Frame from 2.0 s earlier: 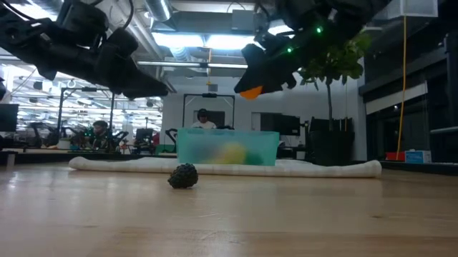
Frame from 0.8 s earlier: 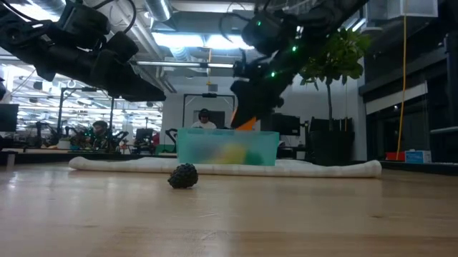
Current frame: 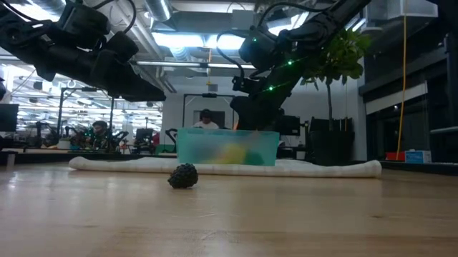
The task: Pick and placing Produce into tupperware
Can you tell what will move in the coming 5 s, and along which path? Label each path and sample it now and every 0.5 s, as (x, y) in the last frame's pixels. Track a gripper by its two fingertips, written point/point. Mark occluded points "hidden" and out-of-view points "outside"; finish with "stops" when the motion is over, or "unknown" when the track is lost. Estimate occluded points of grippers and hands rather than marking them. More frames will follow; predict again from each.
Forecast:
orange toy fruit: (245, 132) (245, 148) stops
robot's left gripper: (166, 98)/(163, 95) (166, 98)/(163, 95) (166, 100)/(162, 97) (164, 97)/(158, 91) (148, 79)/(129, 69) (147, 81)/(130, 67) (143, 83)/(126, 67) (114, 81)/(88, 63) outside outside outside
robot's right gripper: (235, 143)/(246, 141) (232, 141)/(245, 138) (225, 119)/(238, 117) (223, 94)/(235, 98) (235, 82)/(237, 91) (234, 80)/(236, 88) (234, 79)/(236, 88) (237, 65)/(235, 77) (249, 41)/(239, 59) (268, 11)/(248, 40) outside/(264, 24)

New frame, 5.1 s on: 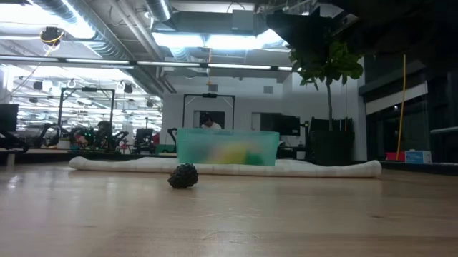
red toy strawberry: hidden hidden hidden hidden hidden hidden hidden hidden (0, 173) (1, 172) (9, 118)
robot's right gripper: outside/(264, 24) outside/(264, 25) outside/(264, 26) outside/(264, 29) outside/(264, 33) (299, 1)/(265, 39) (299, 3)/(265, 40) stops

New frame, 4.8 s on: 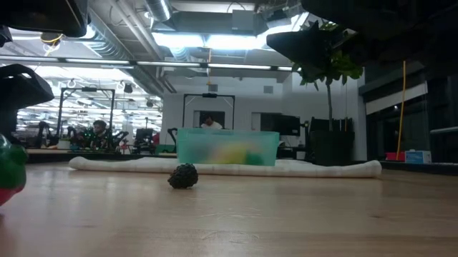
red toy strawberry: (1, 171) (20, 37) (54, 45) (89, 53) (123, 61) (168, 87) (183, 97) (187, 102) (186, 98) (188, 102) (195, 121)
robot's left gripper: outside (22, 78)/outside (68, 40)/(41, 20) (89, 57)/(57, 29) (141, 72)/(126, 55) (181, 95)/(182, 89) (194, 101)/(196, 98) (199, 108)/(200, 104) (191, 105)/(190, 101) (195, 103)/(194, 100) (204, 130)/(202, 127)
robot's right gripper: (299, 5)/(265, 43) (299, 5)/(265, 43) (357, 4)/(306, 44) (372, 4)/(316, 44) (325, 38)/(297, 62) (296, 62)/(288, 76) (287, 60)/(284, 74) (282, 64)/(281, 78) (282, 66)/(281, 79) (282, 68)/(281, 80) (282, 71)/(281, 83)

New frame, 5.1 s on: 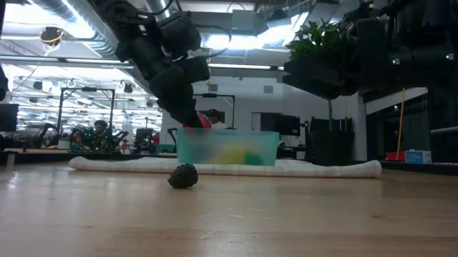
red toy strawberry: (197, 125) (197, 125) (198, 126) (199, 127) (197, 139) (195, 150) stops
robot's left gripper: (203, 134)/(201, 131) (203, 134)/(201, 132) (203, 134)/(202, 132) (205, 133)/(203, 131) (204, 148)/(203, 147) (204, 148)/(202, 147) (215, 105)/(212, 99) (179, 63)/(169, 51) (126, 56)/(99, 39) (116, 67)/(90, 53) (117, 65)/(91, 50)
robot's right gripper: (282, 71)/(281, 83) (282, 77)/(281, 88) (282, 77)/(281, 88) (282, 77)/(282, 88) (282, 78)/(282, 88) (282, 79)/(281, 90) (282, 80)/(281, 90) (282, 72)/(279, 89) (230, 52)/(235, 62) (222, 51)/(225, 68) (257, 97)/(253, 114)

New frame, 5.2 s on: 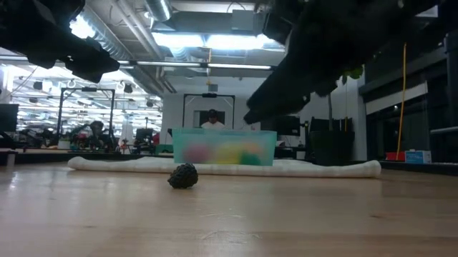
dark toy blackberry: (183, 176) (183, 176) (183, 176) (183, 176) (183, 176) (194, 174) (208, 130) (239, 100) (261, 69) (267, 70) (268, 73)
robot's left gripper: (117, 65)/(90, 50) (117, 65)/(90, 50) (117, 65)/(91, 50) (117, 65)/(91, 50) (117, 65)/(91, 50) (117, 65)/(91, 50) (117, 66)/(91, 51) (118, 67)/(92, 52) (130, 71)/(111, 59) (141, 77)/(130, 67) (150, 84)/(148, 77)
robot's right gripper: (248, 111)/(245, 125) (213, 146)/(216, 154) (170, 186)/(179, 181) (166, 196)/(176, 189) (172, 198)/(179, 192) (175, 196)/(178, 194) (205, 132)/(206, 135) (231, 102)/(232, 105) (246, 70)/(246, 75) (256, 72)/(258, 76) (258, 76)/(262, 79)

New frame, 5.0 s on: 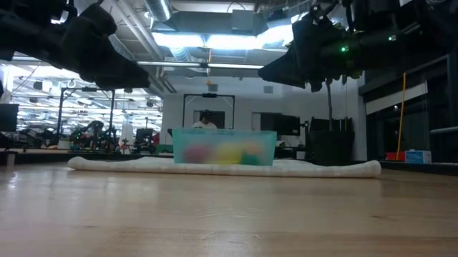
dark toy blackberry: (268, 73) (253, 73) (248, 68) (242, 80) (234, 97) (225, 98) (221, 118) (218, 129) (214, 146) (213, 150) (213, 151)
robot's left gripper: (150, 84)/(148, 77) (151, 84)/(149, 78) (148, 91)/(145, 86) (147, 93)/(144, 89) (147, 93)/(144, 89) (147, 94)/(144, 89) (147, 94)/(144, 89) (146, 95)/(143, 90) (145, 70)/(136, 66) (118, 46)/(98, 37) (123, 61)/(112, 56)
robot's right gripper: (258, 76)/(262, 79) (245, 77)/(249, 80) (240, 71)/(243, 74) (241, 92)/(244, 95) (230, 98)/(234, 101) (219, 102)/(223, 105) (216, 114)/(219, 116) (212, 128)/(218, 131) (217, 85)/(221, 89) (278, 35)/(275, 44) (320, 22)/(314, 32)

